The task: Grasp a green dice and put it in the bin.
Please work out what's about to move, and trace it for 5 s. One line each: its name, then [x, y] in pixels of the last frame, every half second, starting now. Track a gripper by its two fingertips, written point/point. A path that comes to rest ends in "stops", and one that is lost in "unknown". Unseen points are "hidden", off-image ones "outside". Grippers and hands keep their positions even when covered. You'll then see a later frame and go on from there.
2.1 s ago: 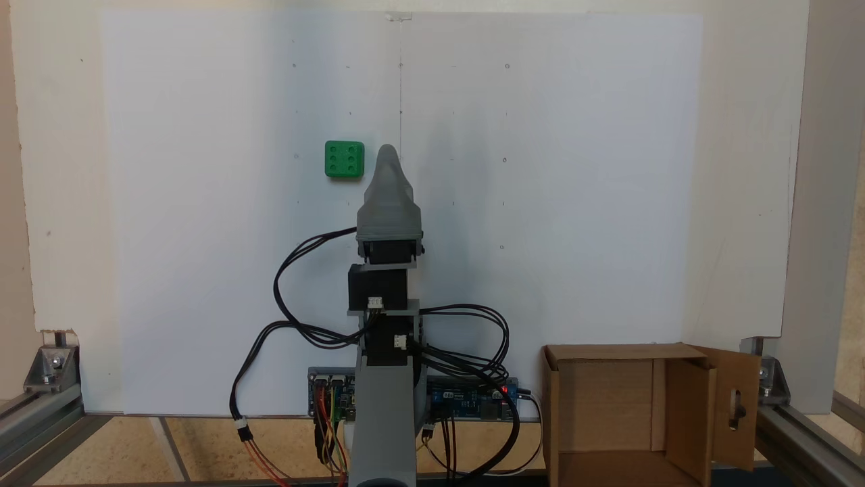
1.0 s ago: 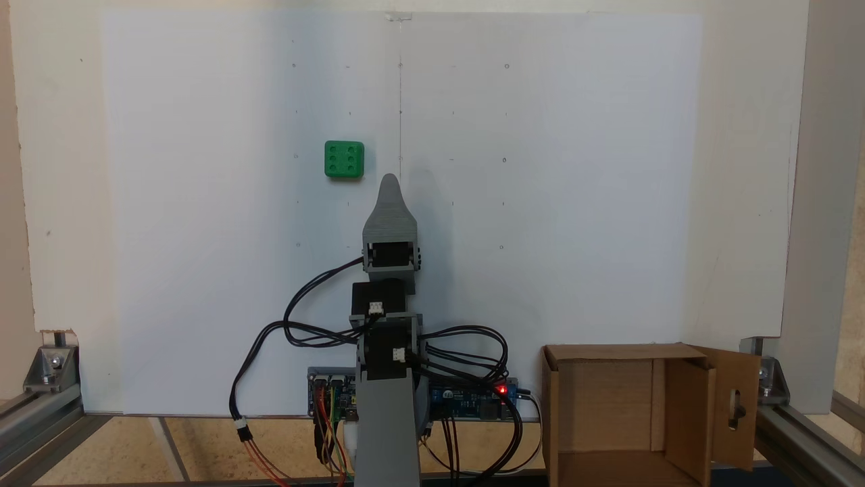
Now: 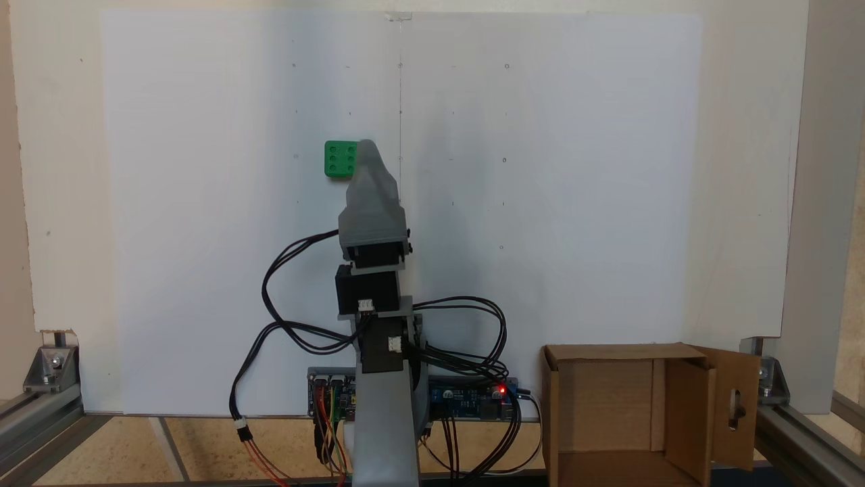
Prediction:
gripper: [365, 170]/[361, 154] [366, 84]/[364, 96] [372, 80]/[370, 109] [368, 119]/[366, 164] [356, 158]/[352, 214] [357, 143]/[346, 200] [338, 135]/[332, 191] [338, 131]/[332, 187] [336, 127]/[330, 182] [337, 130]/[333, 184] [345, 130]/[340, 182]

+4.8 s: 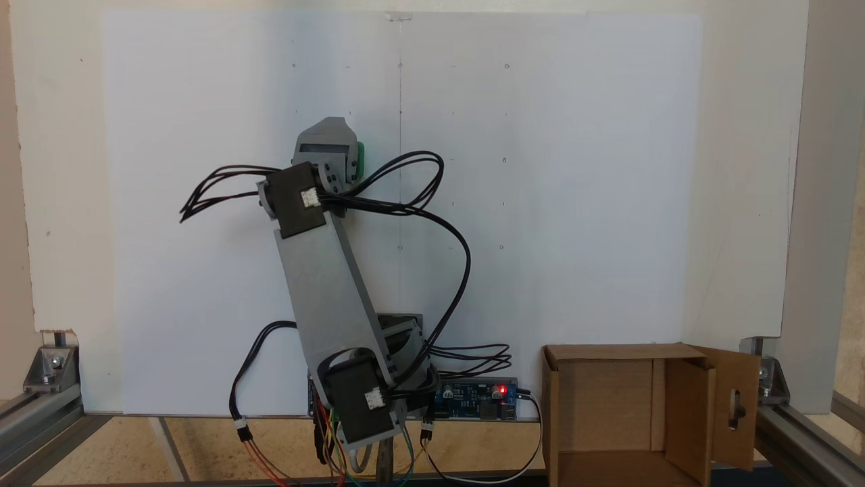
green dice: [345, 160] hidden hidden hidden hidden hidden hidden [631, 327] [610, 426] [604, 409] [623, 415]
gripper: [340, 129]/[336, 182] [351, 129]/[344, 180] [354, 130]/[347, 180] [357, 137]/[352, 180] [357, 161]/[354, 186] [338, 131]/[333, 163] [458, 146]/[439, 173] [658, 322]/[627, 333] [637, 434]/[608, 434] [632, 422]/[602, 422] [740, 323]/[669, 324]

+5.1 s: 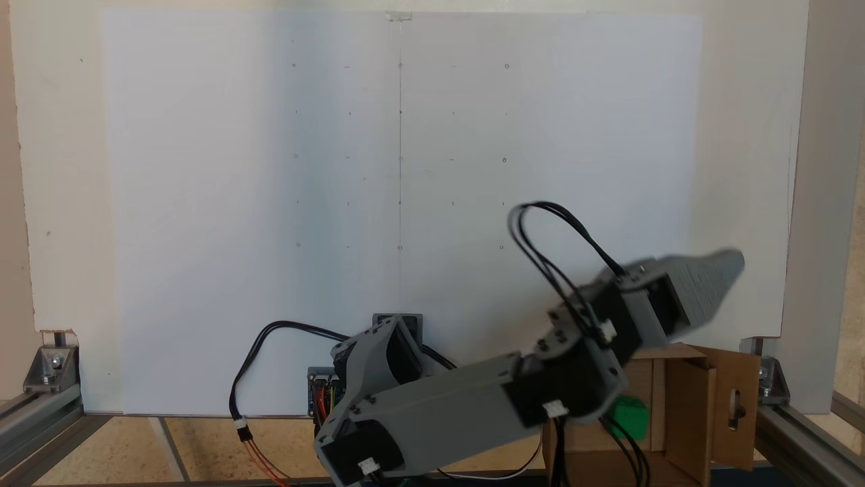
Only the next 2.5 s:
gripper: [749, 264]/[676, 268] [427, 103]/[415, 149] [415, 114]/[407, 142] [387, 153]/[383, 149] [388, 193]/[383, 165] [394, 190]/[389, 170]

